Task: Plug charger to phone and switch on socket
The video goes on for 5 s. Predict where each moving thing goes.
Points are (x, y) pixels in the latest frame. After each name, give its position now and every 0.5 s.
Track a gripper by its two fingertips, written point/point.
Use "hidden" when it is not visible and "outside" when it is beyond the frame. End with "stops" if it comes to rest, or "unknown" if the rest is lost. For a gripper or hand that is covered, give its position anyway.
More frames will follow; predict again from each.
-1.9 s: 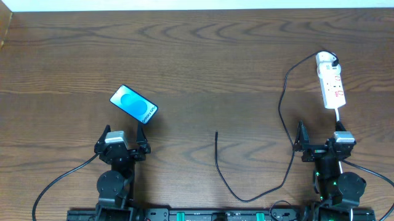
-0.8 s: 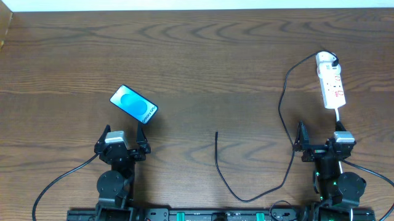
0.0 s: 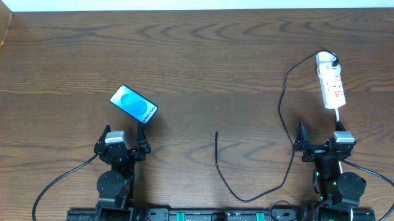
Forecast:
robot's left gripper: (111, 126)/(139, 123) (111, 126)/(139, 123) (111, 126)/(139, 123) (111, 126)/(139, 123) (111, 126)/(139, 123) (110, 126)/(139, 123) (109, 126)/(138, 123) (105, 104)/(135, 99) (95, 96)/(125, 84) (98, 98)/(128, 87) (106, 92)/(132, 76)

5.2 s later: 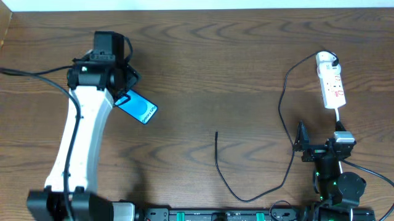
robot's left gripper: (107, 97)/(128, 77) (117, 104)/(127, 94) (118, 112)/(134, 88) (120, 110)/(138, 88) (124, 111)/(142, 90) (126, 113)/(144, 94) (125, 112)/(144, 94) (125, 112)/(144, 93) (121, 109)/(142, 89) stops

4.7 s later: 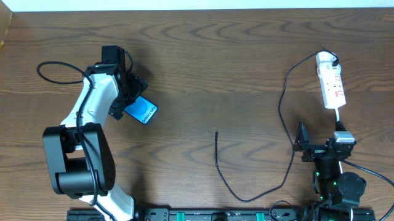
robot's left gripper: (121, 112)/(139, 91) (122, 112)/(140, 91) (123, 113)/(140, 92) (124, 111)/(141, 90) (125, 113)/(142, 93) (125, 114)/(142, 93) (127, 118)/(143, 97) (126, 124)/(142, 103) (121, 118)/(141, 100) (121, 121)/(141, 104) (122, 122)/(141, 104)

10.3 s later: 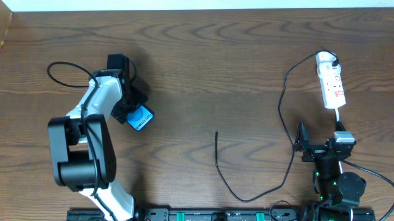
blue-screen smartphone: (131, 109) (141, 108) (164, 103) (172, 99) (181, 95) (178, 90) (175, 86) (172, 82) (171, 80) (170, 74) (167, 69)
robot's left gripper: (125, 117)/(139, 104) (138, 115)/(151, 100) (162, 107)/(171, 91) (177, 103)/(180, 83) (181, 103)/(182, 81) (178, 96)/(179, 74) (171, 92)/(174, 70) (171, 92)/(173, 70) (171, 92)/(173, 70) (170, 83)/(171, 61) (168, 79)/(169, 57)
robot's right gripper: (301, 122)/(335, 122) (301, 122)/(335, 122) (301, 122)/(335, 122) (301, 122)/(335, 122) (301, 122)/(335, 122) (301, 122)/(335, 122) (301, 122)/(335, 122) (301, 122)/(335, 122) (298, 123)/(332, 121) (297, 120)/(331, 117) (290, 87)/(321, 78)

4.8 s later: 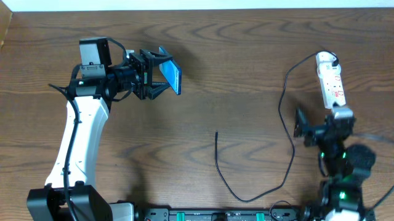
blue-screen smartphone: (169, 70) (163, 66) (171, 68) (174, 69) (183, 73) (190, 75) (201, 79) (211, 80) (211, 80) (214, 81) (215, 82)
robot's left gripper: (169, 80)/(171, 58) (162, 74)/(163, 53) (171, 77)/(175, 56) (174, 78)/(178, 57) (181, 80)/(188, 60) (185, 82)/(192, 62) (197, 84)/(206, 65) (207, 86)/(216, 67) (207, 86)/(214, 66) (209, 87)/(217, 67) (210, 88)/(218, 68)
robot's right gripper: (297, 106)/(331, 101) (275, 75)/(295, 60) (276, 68)/(290, 56) (239, 72)/(250, 66) (219, 83)/(234, 77) (208, 88)/(225, 80) (206, 88)/(224, 80) (207, 87)/(224, 79) (208, 85)/(223, 81) stops

